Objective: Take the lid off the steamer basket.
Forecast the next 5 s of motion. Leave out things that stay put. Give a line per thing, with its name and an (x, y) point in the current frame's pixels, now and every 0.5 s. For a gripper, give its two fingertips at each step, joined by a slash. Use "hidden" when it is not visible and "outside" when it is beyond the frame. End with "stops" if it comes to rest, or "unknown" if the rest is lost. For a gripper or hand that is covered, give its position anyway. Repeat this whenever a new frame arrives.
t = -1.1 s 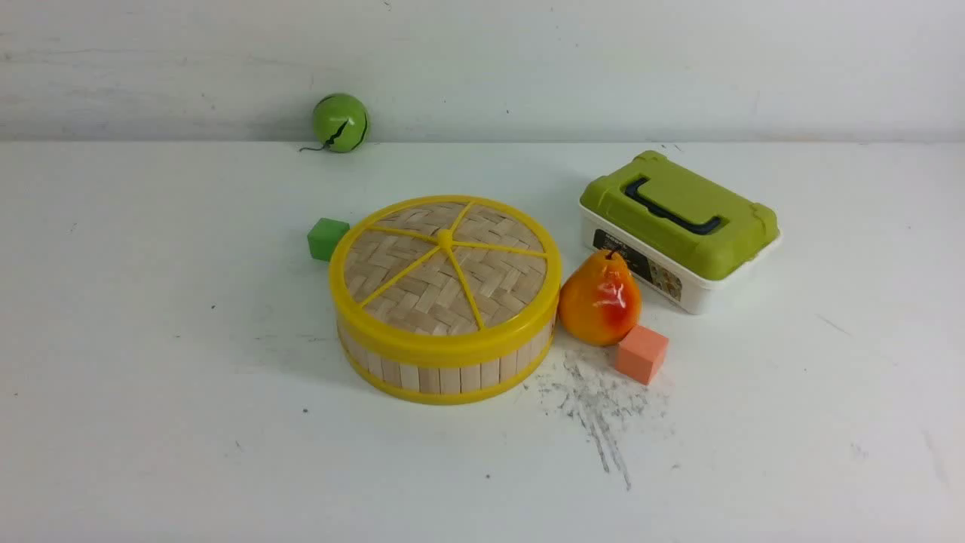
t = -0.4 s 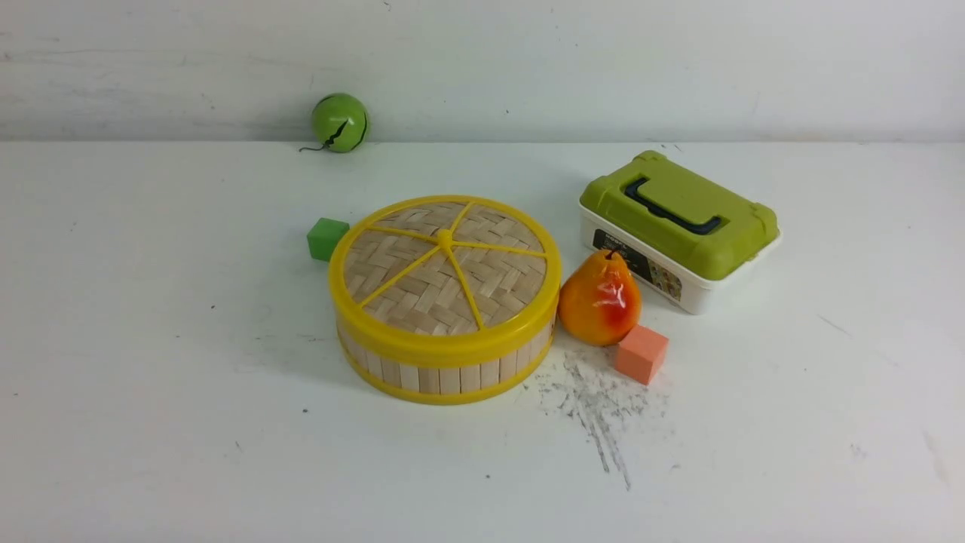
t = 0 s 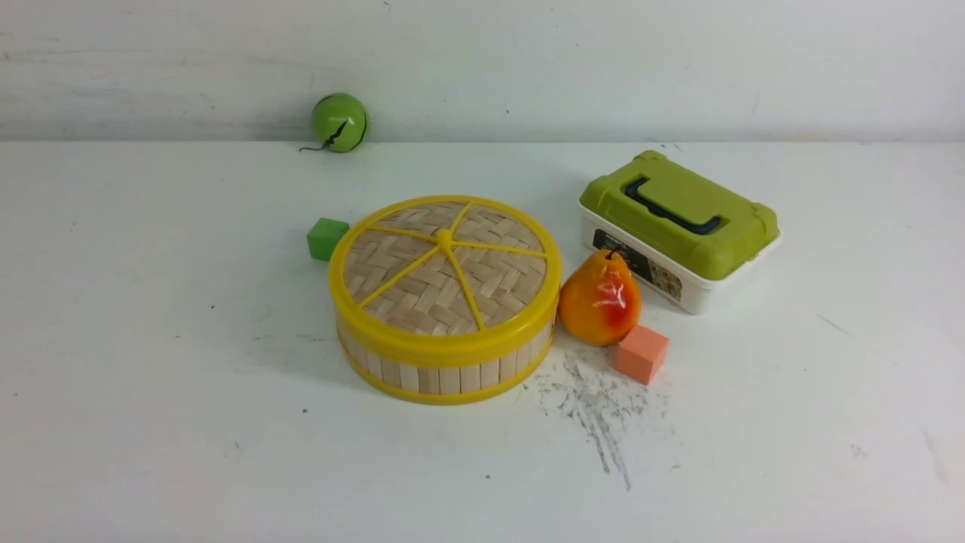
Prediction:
yellow-rimmed woven steamer lid: (445, 273) (445, 273) (445, 273) (445, 273) (445, 273) (445, 273) (445, 273) (445, 273) (443, 242) (350, 225) (179, 243)
robot's left gripper: outside (53, 535)/(58, 535) outside outside (75, 300)/(75, 300) (316, 249)/(316, 249) (428, 172)/(434, 173) (450, 198)/(490, 204) (464, 206)/(477, 208) outside (203, 177)/(218, 176)

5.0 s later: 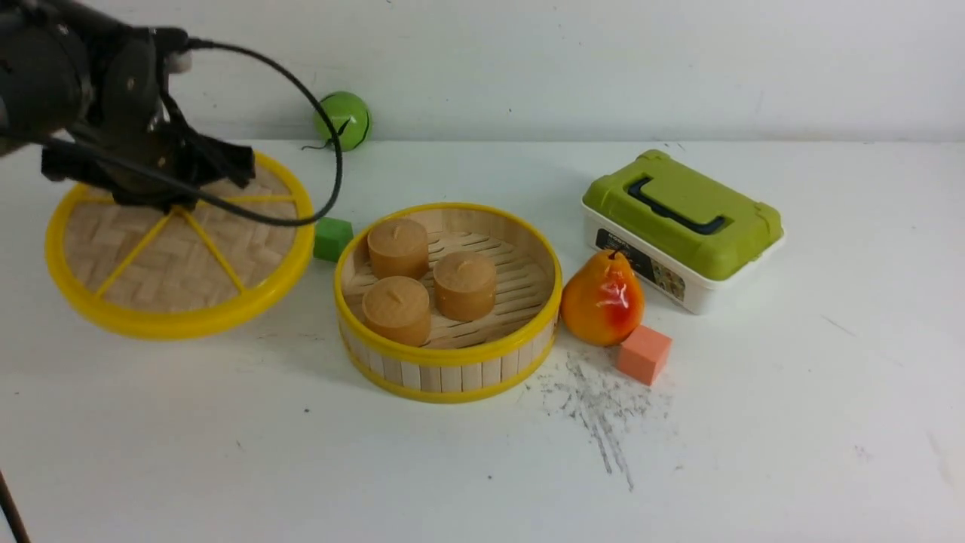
yellow-rimmed woven steamer lid: (179, 243) (213, 320) (220, 324) stops
robot's left gripper: (203, 177)/(218, 176) (239, 259)/(253, 259) (179, 155)/(205, 152) (3, 90)/(3, 90) (3, 453)/(3, 453) (43, 512)/(43, 512) outside outside stops

